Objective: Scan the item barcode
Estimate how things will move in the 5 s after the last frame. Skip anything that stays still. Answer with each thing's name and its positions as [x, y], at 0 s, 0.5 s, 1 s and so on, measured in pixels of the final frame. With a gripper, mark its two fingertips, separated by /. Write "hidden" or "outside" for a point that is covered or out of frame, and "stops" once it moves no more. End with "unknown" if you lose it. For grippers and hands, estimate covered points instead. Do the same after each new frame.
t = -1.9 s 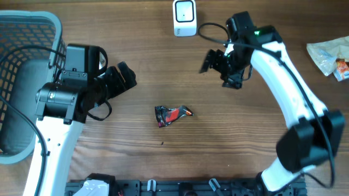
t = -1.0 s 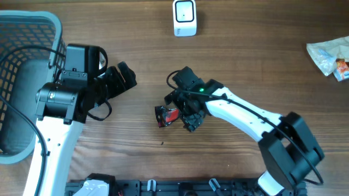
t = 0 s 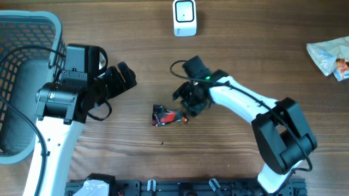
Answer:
red and black snack packet: [168, 116] [163, 118] [163, 118] [163, 118] [181, 105] [194, 93] [197, 87] [198, 76] [191, 47] [184, 18] [254, 46]
robot's right gripper: [174, 100]/[185, 111] [170, 96]/[183, 107] [162, 119]/[178, 109] [163, 128]/[172, 116] [176, 114]/[182, 109] [198, 98]/[208, 96] [200, 95]/[202, 95] [194, 75]/[195, 75] [187, 9]/[188, 9] [182, 19]/[182, 20] [290, 18]/[291, 18]

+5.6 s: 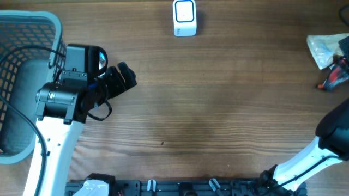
red and black snack packet: [334, 77] [328, 92] hidden [328, 92] stops
robot's right gripper: outside [342, 15]/outside [251, 55]/[268, 67] [215, 99]/[245, 104] [217, 97]/[248, 102] [218, 83]/[248, 77] [230, 103]/[258, 90] [240, 103]/[269, 95] [250, 101]/[281, 98] [252, 100]/[283, 98] [253, 100]/[283, 98]

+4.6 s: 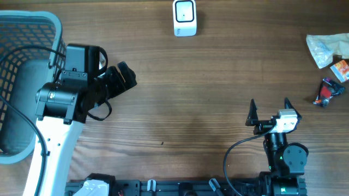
robot's left gripper: [107, 89]/[133, 75] [107, 89]/[133, 75] [106, 93]/[133, 81] [113, 106]/[141, 113] [98, 104]/[128, 111] [98, 99]/[127, 104] [89, 104]/[119, 104] [82, 106]/[112, 103] stops

